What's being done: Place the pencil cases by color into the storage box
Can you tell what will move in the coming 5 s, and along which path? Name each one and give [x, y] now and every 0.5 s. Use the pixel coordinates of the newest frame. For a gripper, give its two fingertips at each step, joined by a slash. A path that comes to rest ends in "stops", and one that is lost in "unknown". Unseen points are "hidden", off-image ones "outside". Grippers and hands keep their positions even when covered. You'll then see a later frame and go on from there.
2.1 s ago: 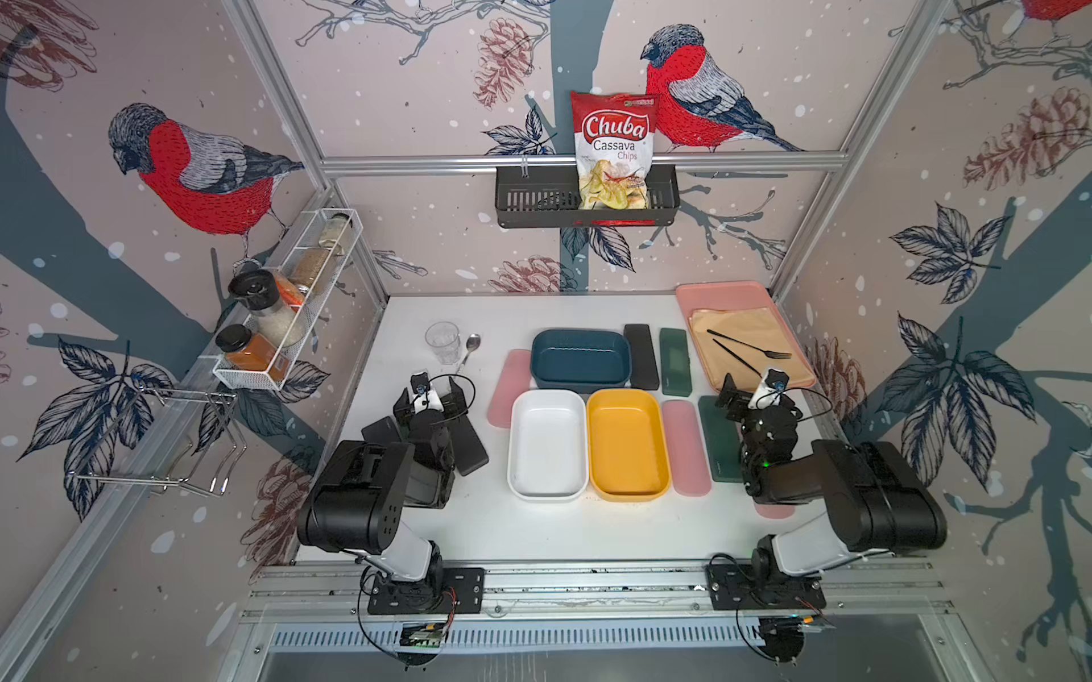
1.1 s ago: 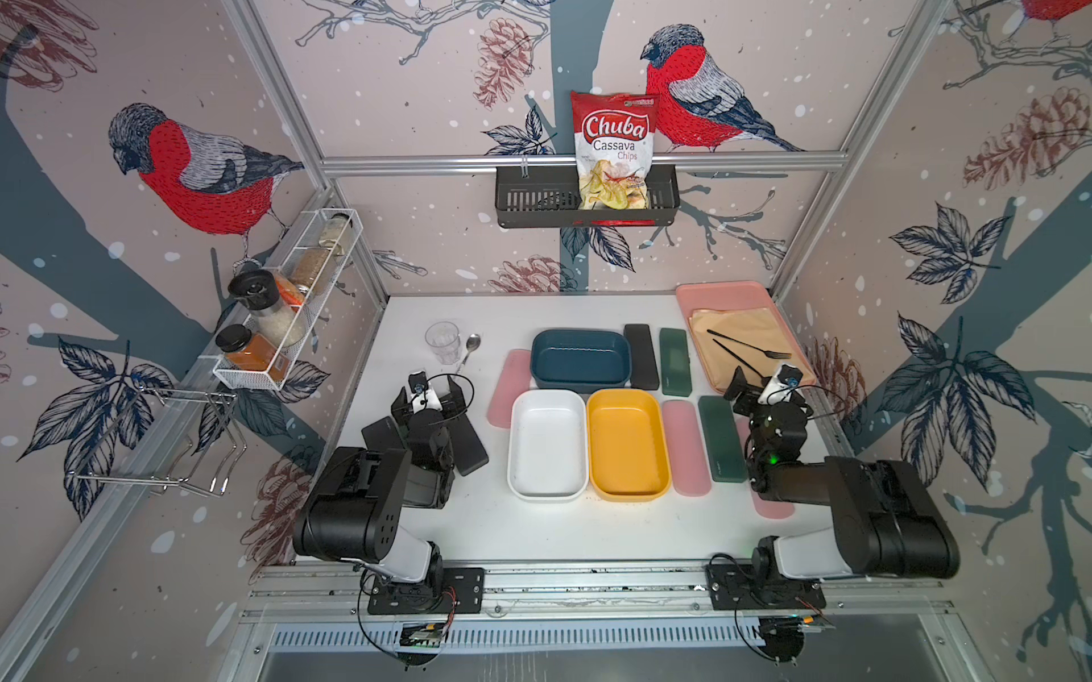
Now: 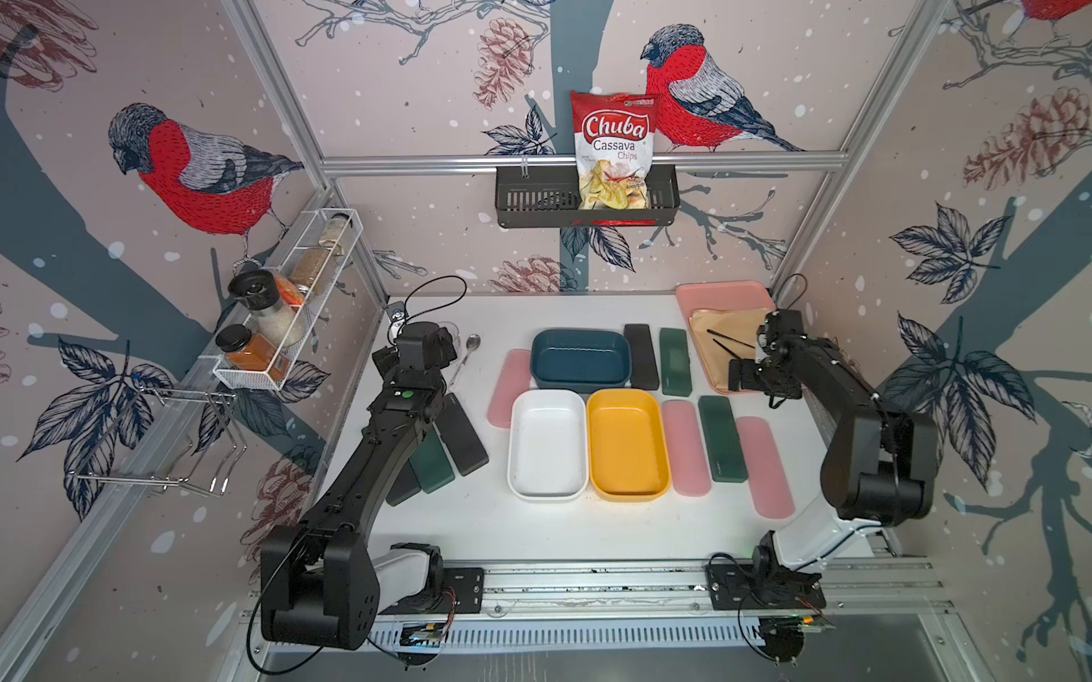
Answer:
dark green pencil case: [722, 438] [722, 438] [722, 438] [722, 438] [722, 438] [723, 437] [728, 430] [718, 423] [682, 427] [652, 436] [641, 440]
robot's left gripper: [389, 346]/[432, 331] [395, 350]/[438, 334] [400, 352]/[442, 336] [402, 355]/[443, 339] [404, 359]/[445, 343] [406, 359]/[447, 343] [404, 356]/[445, 340] [400, 359]/[443, 343] [401, 370]/[444, 354] [405, 383]/[446, 365] [405, 385]/[446, 366]
robot's right gripper: [731, 384]/[773, 388] [701, 401]/[740, 398] [698, 406]/[737, 403] [699, 411]/[735, 408] [697, 411]/[728, 409] [698, 410]/[725, 408] [706, 401]/[735, 399] [698, 388]/[727, 387] [658, 389]/[688, 388] [626, 400]/[656, 399] [617, 406]/[646, 404]

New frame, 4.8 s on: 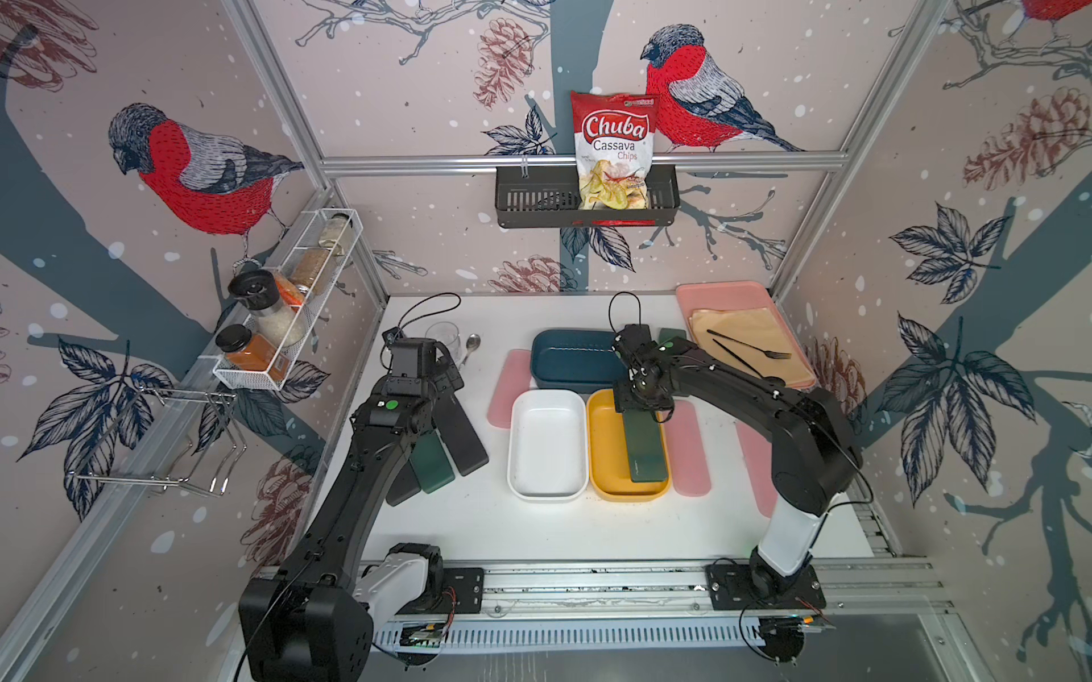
robot's left gripper: [405, 384]/[446, 365] [402, 388]/[444, 368] [402, 389]/[443, 370] [402, 393]/[443, 373] [402, 399]/[444, 380] [401, 408]/[444, 388] [416, 424]/[457, 404] [436, 440]/[472, 416] [449, 451]/[483, 427] stops
robot's right gripper: [620, 404]/[649, 402] [615, 411]/[643, 409] [615, 418]/[642, 415] [612, 419]/[640, 417] [609, 418]/[641, 415] [602, 406]/[638, 402] [604, 388]/[643, 383] [609, 378]/[646, 370] stops

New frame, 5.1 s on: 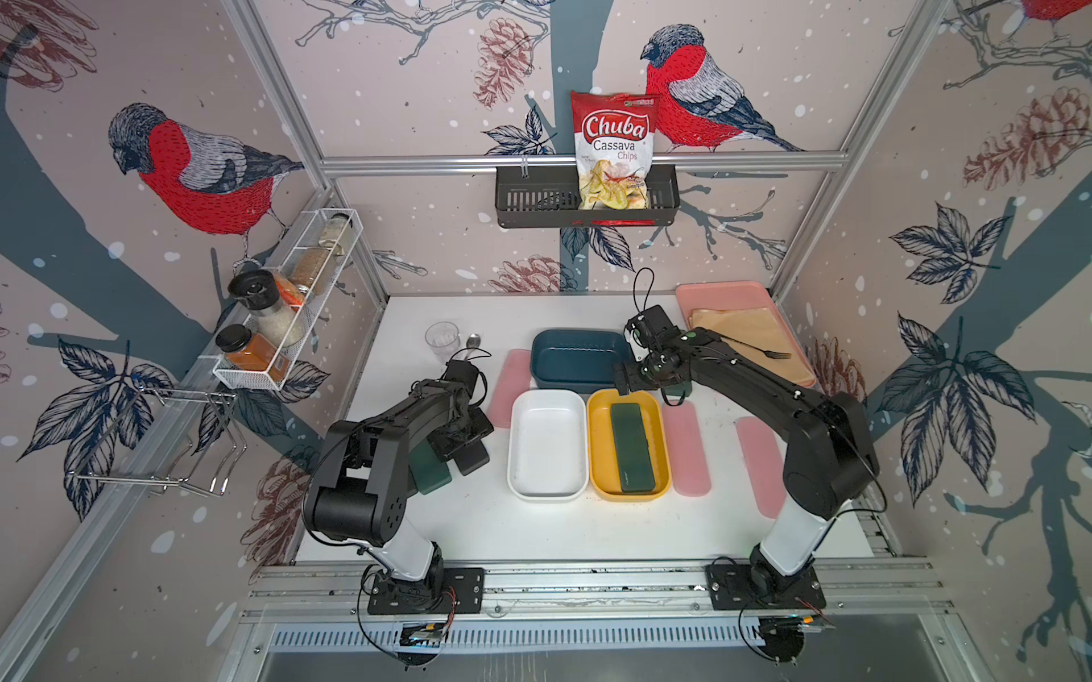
black pencil case: [459, 433] [459, 431] [456, 426] [464, 414] [498, 424] [532, 434] [545, 445] stops
robot's left gripper: [453, 453]/[482, 434] [453, 450]/[478, 433] [448, 443]/[474, 426] [455, 429]/[484, 415] [497, 430]/[528, 426] [525, 445]/[555, 443] [534, 459]/[564, 456] [536, 465]/[566, 463] [537, 466]/[566, 464] [535, 467]/[572, 466] [536, 458]/[576, 457]
robot's right gripper: [616, 383]/[651, 375] [616, 383]/[651, 375] [616, 383]/[651, 375] [623, 373]/[659, 368] [632, 369]/[668, 366] [642, 374]/[678, 371] [647, 382]/[683, 380] stops

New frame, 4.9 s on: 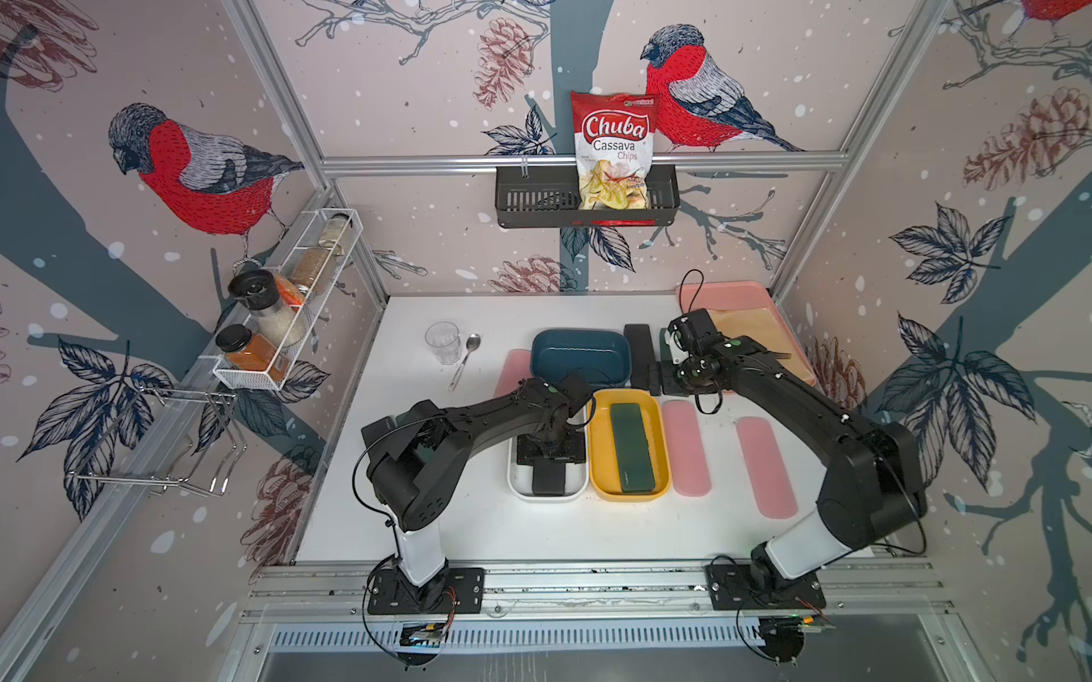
pink pencil case: [686, 447] [686, 447] [686, 447] [686, 447] [686, 447] [686, 447] [687, 447] [690, 446] [695, 424] [686, 397] [654, 367]
robot's left gripper: [536, 462]/[576, 461] [533, 447]/[574, 447] [533, 432]/[575, 431] [535, 422]/[577, 420] [534, 421]/[576, 419] [536, 420]/[577, 418] [536, 419]/[578, 417] [536, 416]/[578, 413] [528, 407]/[569, 400] [521, 406]/[561, 397] [515, 404]/[555, 393]
robot's right gripper: [648, 383]/[685, 381] [657, 384]/[694, 383] [667, 406]/[706, 406] [666, 415]/[703, 415] [665, 421]/[701, 421] [666, 422]/[702, 422] [669, 421]/[698, 421] [669, 417]/[699, 417] [675, 394]/[706, 391] [655, 368]/[681, 356] [620, 351]/[639, 330]

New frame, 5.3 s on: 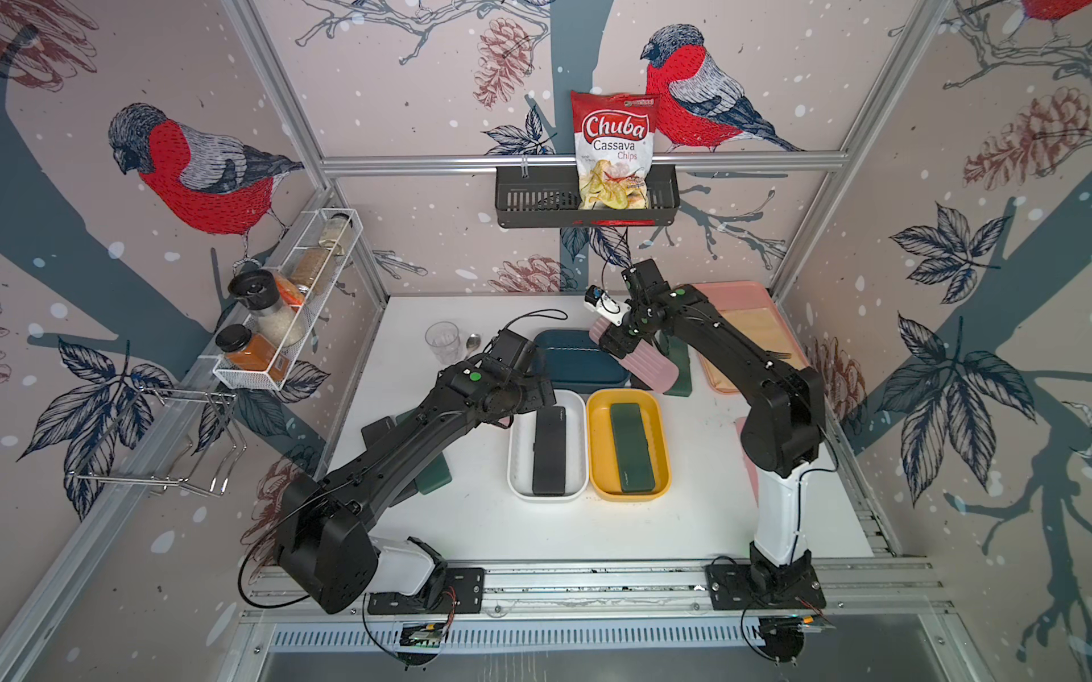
pink pencil case: [635, 355] [604, 346] [586, 342] [584, 351] [580, 359] stops
robot's left gripper: [509, 403]/[549, 391] [500, 407]/[540, 393] [490, 415]/[530, 398] [483, 420]/[523, 402] [480, 422]/[520, 403] [477, 422]/[517, 403] [476, 423]/[516, 403] [474, 424]/[515, 405] [470, 421]/[511, 402] [431, 432]/[470, 407] [413, 437]/[451, 414]
robot's right gripper: [600, 345]/[615, 322] [574, 342]/[583, 315] [557, 342]/[562, 315] [558, 352]/[561, 326] [551, 362]/[554, 336] [549, 367]/[552, 342] [552, 373]/[556, 349] [551, 376]/[556, 347] [550, 371]/[555, 340] [549, 349]/[557, 316] [555, 342]/[566, 308]

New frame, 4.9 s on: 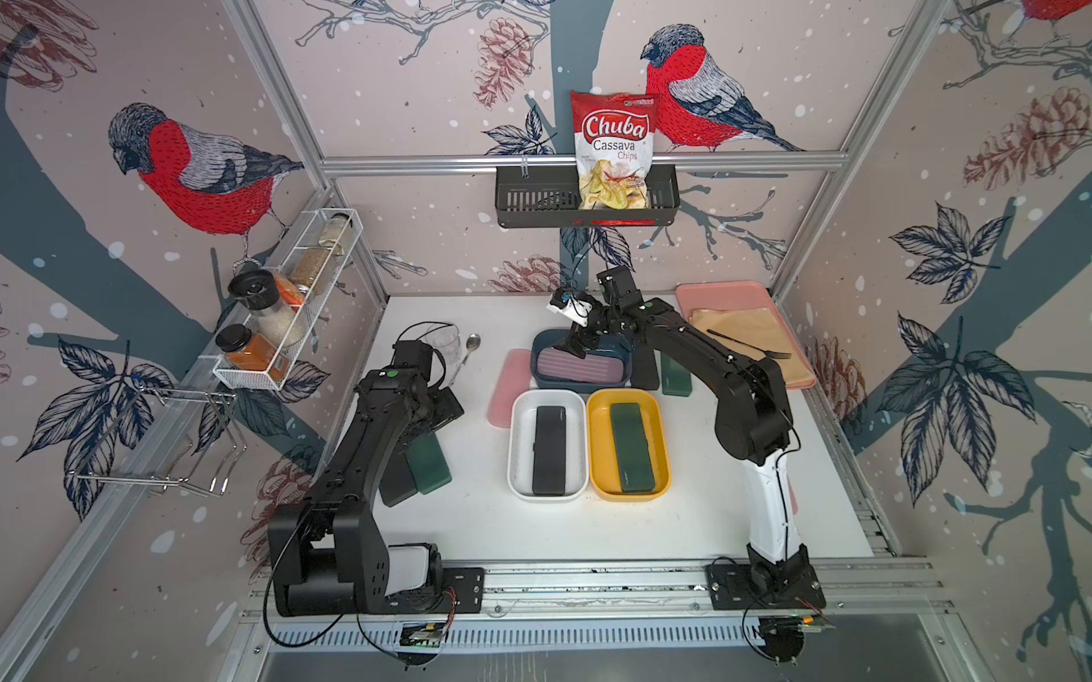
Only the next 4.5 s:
dark green pencil case: [423, 448] [423, 448] [423, 448] [423, 448] [423, 448] [423, 448] [423, 448] [429, 441] [435, 434] [453, 425]
robot's left gripper: [413, 438]/[451, 413] [412, 436]/[449, 416] [398, 437]/[435, 419] [395, 433]/[433, 416] [398, 427]/[435, 408] [399, 440]/[436, 422] [403, 442]/[438, 425] [407, 440]/[434, 427] [404, 428]/[432, 414] [437, 406]/[466, 395]
robot's right gripper: [554, 344]/[564, 310] [561, 343]/[579, 311] [571, 358]/[590, 328] [574, 354]/[595, 324] [572, 356]/[593, 327] [574, 359]/[595, 331] [575, 359]/[597, 330] [575, 357]/[597, 328] [580, 354]/[604, 325] [601, 344]/[629, 319]

